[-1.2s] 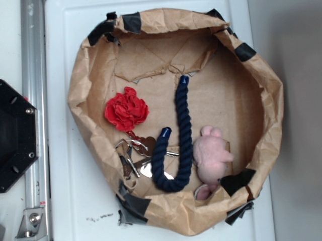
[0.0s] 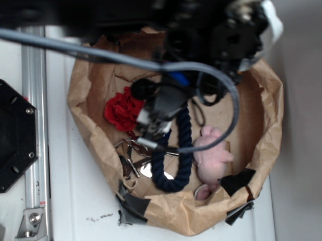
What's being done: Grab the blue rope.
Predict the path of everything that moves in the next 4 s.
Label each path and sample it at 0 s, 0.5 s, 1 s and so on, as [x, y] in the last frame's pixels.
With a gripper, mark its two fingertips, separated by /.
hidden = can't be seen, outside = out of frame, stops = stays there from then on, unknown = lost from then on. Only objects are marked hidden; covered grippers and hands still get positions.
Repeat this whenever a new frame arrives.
pink plush bunny: [211, 160] [211, 160] [211, 160] [211, 160] [211, 160] [212, 160] [216, 163] [220, 160] [222, 161]
black robot gripper: [167, 76]/[204, 91] [174, 80]/[211, 94] [176, 102]/[213, 112] [173, 116]/[209, 127] [166, 127]/[202, 140] [168, 130]/[199, 141] [178, 135]/[200, 142] [183, 135]/[200, 140] [178, 129]/[192, 133]

